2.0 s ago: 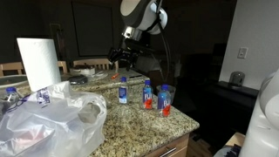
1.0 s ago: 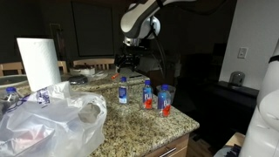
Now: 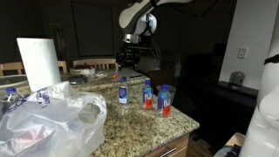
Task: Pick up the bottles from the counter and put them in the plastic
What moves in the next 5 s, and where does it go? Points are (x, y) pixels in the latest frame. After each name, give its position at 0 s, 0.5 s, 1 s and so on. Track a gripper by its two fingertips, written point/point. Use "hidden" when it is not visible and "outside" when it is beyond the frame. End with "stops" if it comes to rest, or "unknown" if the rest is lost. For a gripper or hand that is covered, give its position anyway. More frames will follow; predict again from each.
Fiji water bottle with blue cap: (123, 92) (123, 92) (123, 92) (125, 92) (125, 92) (125, 92) (125, 91) (125, 86) (117, 77) (102, 81) (89, 95)
gripper: (133, 70)/(121, 70) (133, 70)/(121, 70) (132, 80)/(120, 81) (128, 82)/(122, 83) (131, 78)/(122, 79) (131, 80)/(122, 81) (129, 81)/(125, 81) (129, 75)/(125, 75) (126, 62)/(121, 61) (114, 67)/(108, 64) (104, 84)/(98, 80)

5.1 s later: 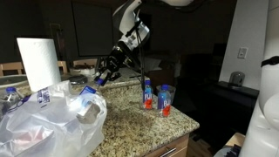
Fiji water bottle with blue cap: (88, 96) (62, 105) (56, 123) (61, 137) stops
Fiji water bottle with blue cap: (147, 96) (147, 96) (147, 96) (147, 96) (147, 96) (147, 96) (147, 96) (147, 96) (148, 96) (147, 95) (134, 91)
gripper: (102, 86)/(96, 82) (78, 92)/(73, 86) (72, 109)/(62, 101) (95, 94)/(81, 85) (114, 78)/(100, 70) (139, 68)/(125, 64) (156, 69)/(142, 68) (157, 83)/(142, 83) (153, 85)/(144, 85) (151, 85)/(145, 85) (143, 76)/(137, 75)

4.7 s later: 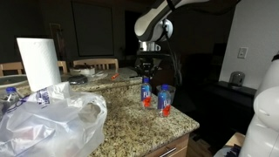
Fiji water bottle with blue cap: (61, 137) (61, 137) (61, 137) (61, 137) (61, 137) (63, 138) (67, 138) stops
Fiji water bottle with blue cap: (146, 94) (124, 89) (101, 84) (81, 93) (62, 111) (58, 122) (62, 125) stops
gripper: (149, 83)/(144, 83) (134, 73)/(129, 71) (112, 73)/(107, 69) (96, 81)/(91, 76) (76, 103)/(71, 98) (83, 101)/(72, 93) (110, 78)/(96, 69) (140, 71)/(125, 65) (169, 67)/(152, 65) (176, 81)/(159, 80) (174, 92)/(161, 90)

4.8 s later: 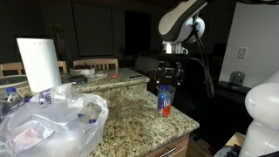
Fiji water bottle with blue cap: (69, 138) (69, 138) (69, 138) (69, 138) (69, 138) (69, 138) (69, 138) (68, 138) (67, 139) (65, 141) (63, 141)
Fiji water bottle with blue cap: (63, 125) (63, 125) (63, 125) (63, 125) (63, 125) (63, 125) (63, 125) (61, 126) (59, 128) (57, 130) (57, 130)
Fiji water bottle with blue cap: (164, 102) (165, 102) (163, 100) (150, 78) (122, 70) (95, 73) (89, 82) (93, 90) (73, 102) (58, 114) (58, 119)
gripper: (176, 89)/(160, 88) (171, 92)/(163, 91) (168, 89)/(162, 89) (157, 70)/(151, 69) (131, 61)/(126, 58) (105, 67)/(100, 63) (105, 77)/(101, 72) (110, 83)/(106, 77) (89, 94)/(84, 88) (73, 105)/(67, 100) (75, 108)/(65, 100)

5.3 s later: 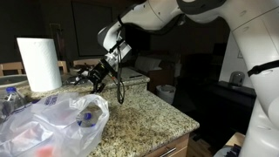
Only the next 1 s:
Fiji water bottle with blue cap: (67, 119) (73, 119) (73, 119)
gripper: (88, 97)/(74, 87) (118, 78)/(104, 71) (148, 75)/(135, 75)

